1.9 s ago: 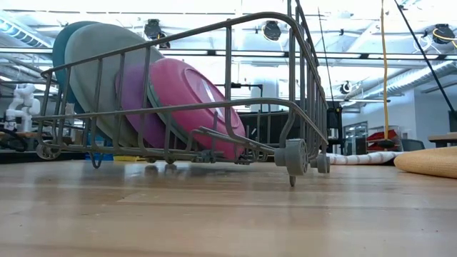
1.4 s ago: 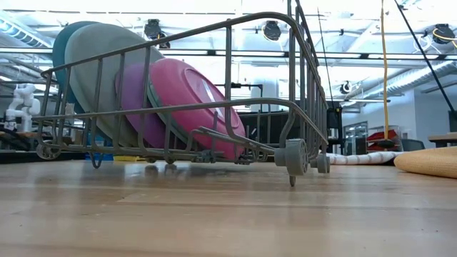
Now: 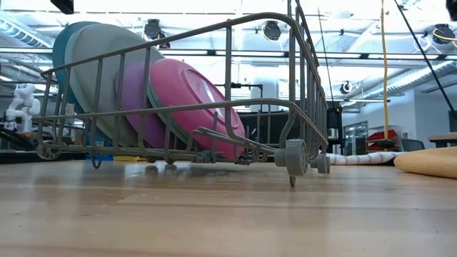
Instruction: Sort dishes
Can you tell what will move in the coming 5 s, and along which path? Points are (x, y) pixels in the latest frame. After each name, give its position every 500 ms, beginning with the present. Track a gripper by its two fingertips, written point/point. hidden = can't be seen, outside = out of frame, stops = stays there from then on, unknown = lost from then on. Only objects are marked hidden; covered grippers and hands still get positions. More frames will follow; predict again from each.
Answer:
robot's left gripper: outside outside outside outside (52, 6)/(52, 6) (37, 23)/(37, 23) stops
robot's right gripper: outside (405, 2)/(405, 2) (397, 43)/(397, 43) (399, 60)/(399, 60) (406, 66)/(406, 66) (420, 72)/(420, 72) (424, 78)/(424, 78) (456, 121)/(455, 121) outside outside outside

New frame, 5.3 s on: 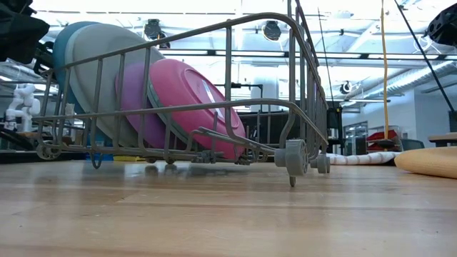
robot's right gripper: outside outside outside outside outside outside (435, 25)/(433, 25) stops

